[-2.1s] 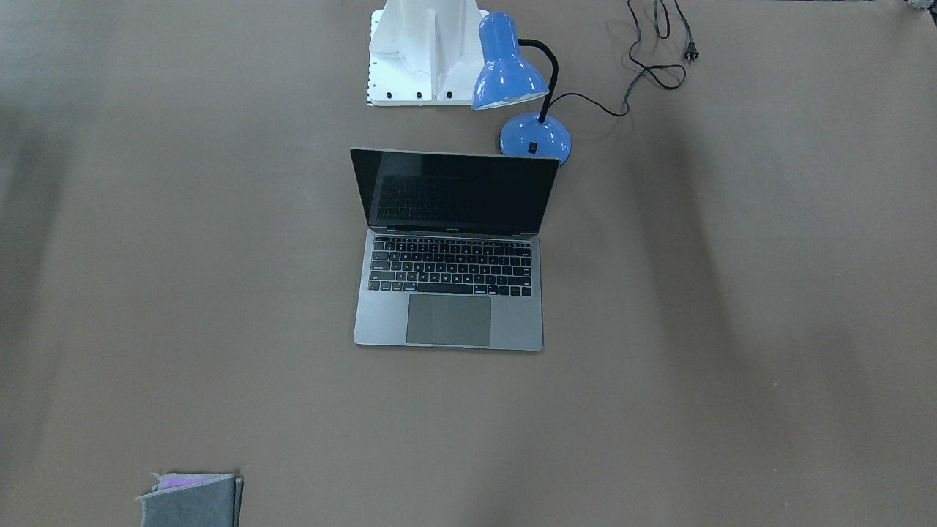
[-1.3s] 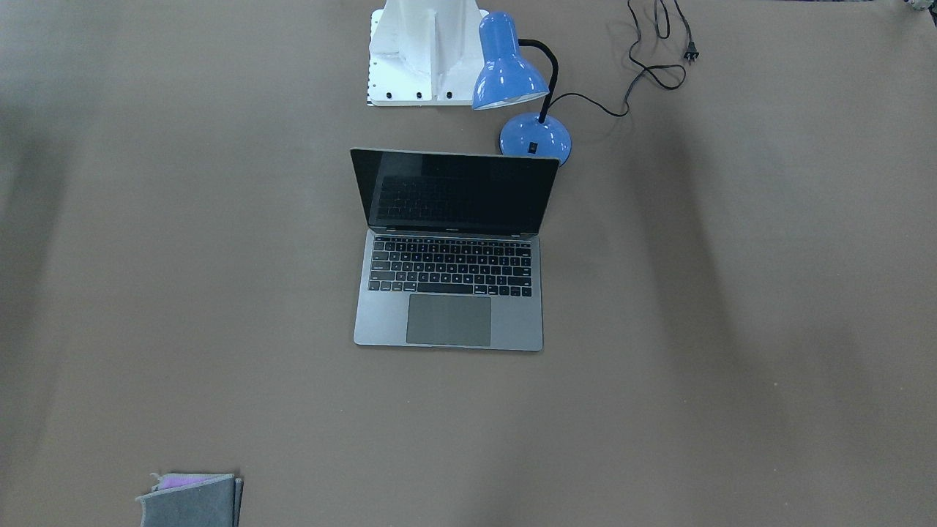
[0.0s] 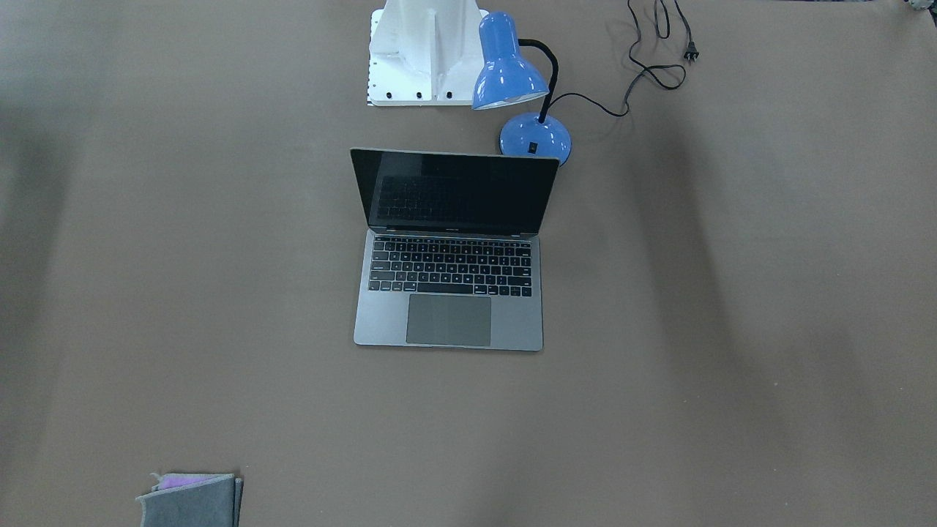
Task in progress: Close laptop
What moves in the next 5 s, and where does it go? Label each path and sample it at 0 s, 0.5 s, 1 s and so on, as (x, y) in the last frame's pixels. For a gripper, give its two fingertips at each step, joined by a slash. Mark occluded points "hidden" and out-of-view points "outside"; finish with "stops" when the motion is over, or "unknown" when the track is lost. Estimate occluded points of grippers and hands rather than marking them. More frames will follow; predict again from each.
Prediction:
robot's left gripper: outside outside outside outside/(915, 231) (772, 248)/(765, 247) (646, 225)/(646, 225) (603, 198)/(603, 198) (573, 162)/(573, 162) (555, 147)/(555, 147) (542, 143)/(542, 143) (528, 145)/(528, 145)
robot's right gripper: outside outside outside outside (78, 197)/(58, 201) (173, 165)/(173, 165) (256, 125)/(256, 125) (287, 107)/(287, 107) (313, 101)/(313, 101) (345, 117)/(345, 117) (364, 127)/(364, 127)

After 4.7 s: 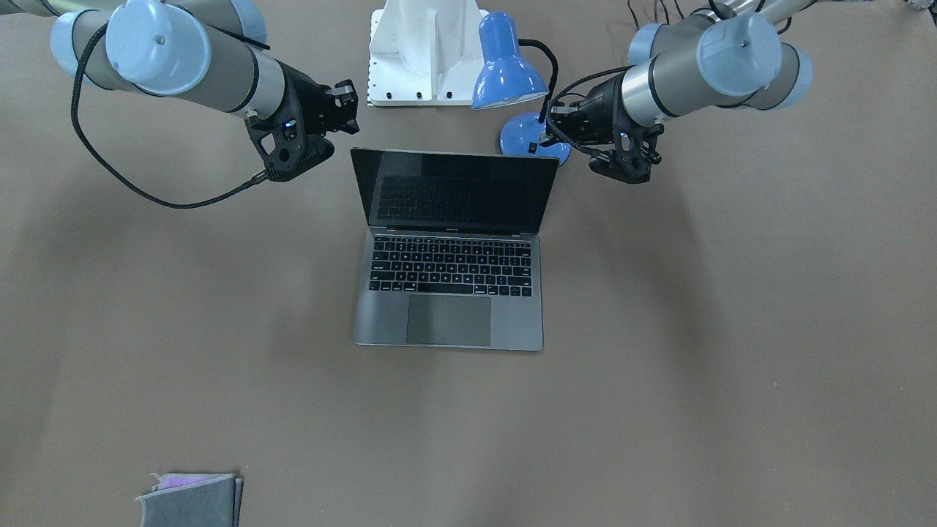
silver laptop: (452, 249) (452, 249) (452, 250) (451, 263) (450, 276) (449, 286) stops
robot's left gripper: (537, 143)/(537, 143) (524, 145)/(524, 145) (518, 151)/(518, 151) (508, 168)/(508, 168) (507, 198)/(507, 198) (512, 224)/(512, 224) (504, 269)/(504, 269) (506, 304)/(506, 304) (509, 315)/(509, 315) stops
robot's right gripper: (358, 124)/(358, 124) (365, 132)/(365, 132) (368, 145)/(368, 145) (371, 165)/(371, 165) (368, 181)/(368, 181) (383, 224)/(383, 224) (391, 262)/(391, 262) (392, 300)/(392, 300) (400, 313)/(400, 313) (404, 314)/(404, 314) (397, 324)/(397, 324)

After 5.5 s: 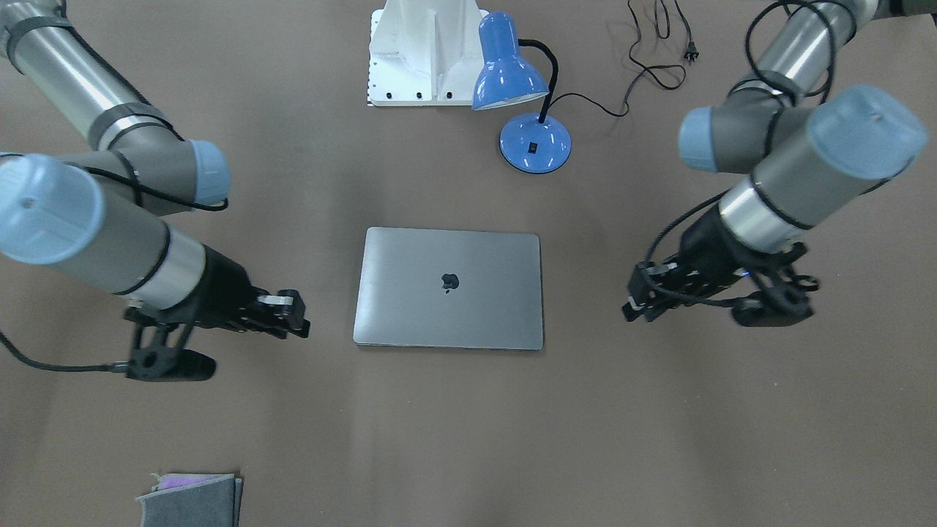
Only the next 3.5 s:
robot's left gripper: (633, 317)/(623, 317) (871, 267)/(823, 262) outside outside outside outside outside outside
robot's right gripper: (312, 330)/(300, 331) (114, 336)/(69, 339) outside outside outside outside outside outside

